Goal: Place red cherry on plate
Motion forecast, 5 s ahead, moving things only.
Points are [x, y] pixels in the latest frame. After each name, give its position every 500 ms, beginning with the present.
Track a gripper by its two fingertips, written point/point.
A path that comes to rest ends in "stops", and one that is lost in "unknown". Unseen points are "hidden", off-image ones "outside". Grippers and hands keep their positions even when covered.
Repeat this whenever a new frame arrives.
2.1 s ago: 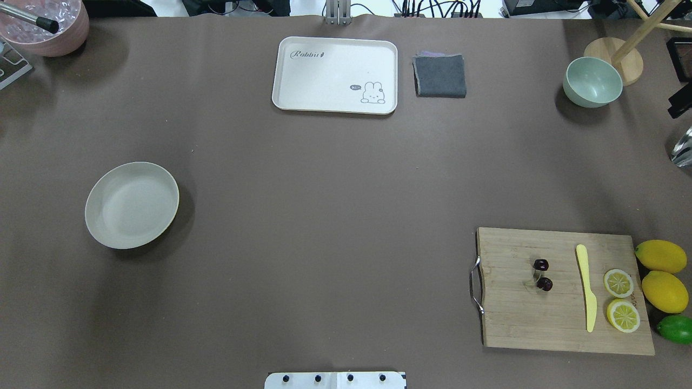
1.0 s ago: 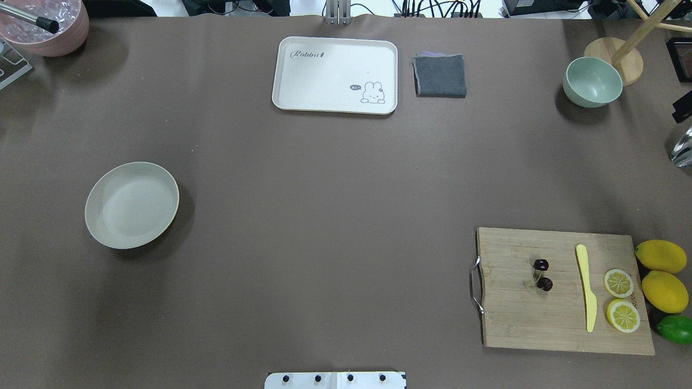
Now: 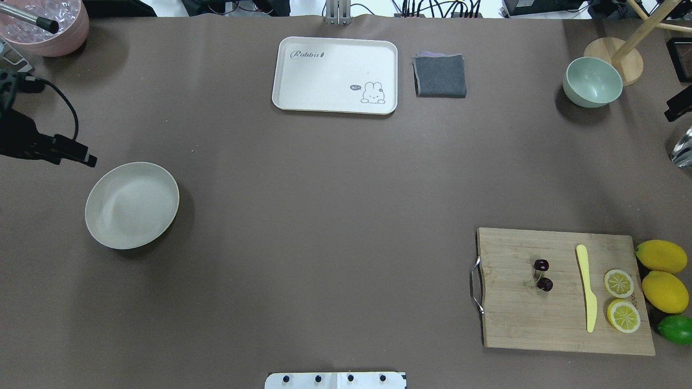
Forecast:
round white plate: [132, 205] [132, 205] [139, 205] [157, 187] [207, 145] [318, 183] [348, 222] stops
robot's left gripper: [61, 161]/[94, 163] [89, 185]/[116, 187] [112, 186]/[114, 186] [120, 178]/[121, 178] [175, 142]/[177, 142] [282, 198]/[284, 197] [304, 230]/[307, 229] [274, 215]/[305, 207] [163, 161]/[204, 159] outside/[27, 141] outside

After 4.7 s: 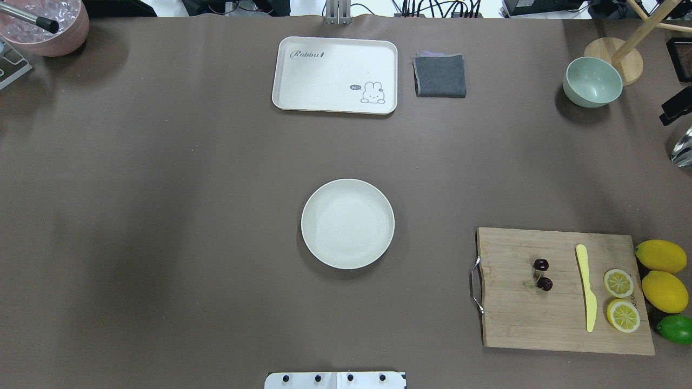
pair of dark red cherries: [542, 274] [542, 274] [542, 274] [542, 274] [542, 274] [542, 274] [542, 274] [542, 274] [540, 273] [532, 267] [501, 234]
robot's right gripper: [663, 122]/outside [658, 120]/outside [567, 137]/[612, 139] [517, 208]/[562, 208] [540, 242]/[582, 236] [545, 254]/[584, 250] [525, 259]/[565, 257] [521, 263]/[560, 261] [524, 265]/[550, 264] [525, 261]/[534, 261] [493, 217]/[503, 218]

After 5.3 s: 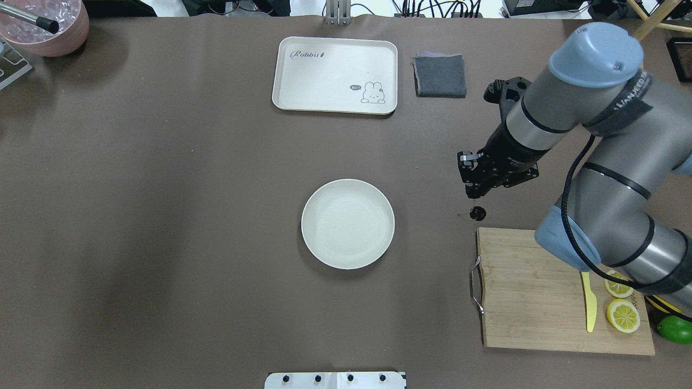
pair of dark red cherries: [474, 202] [418, 185] [371, 204] [355, 223] [345, 234] stops
robot's right gripper: [467, 192]/[478, 193] [395, 170]/[406, 173] [347, 208]/[358, 211] [343, 217]/[355, 219] [334, 203]/[373, 212] [424, 160]/[471, 164] [579, 124]/[631, 119] [689, 133]/outside outside outside outside

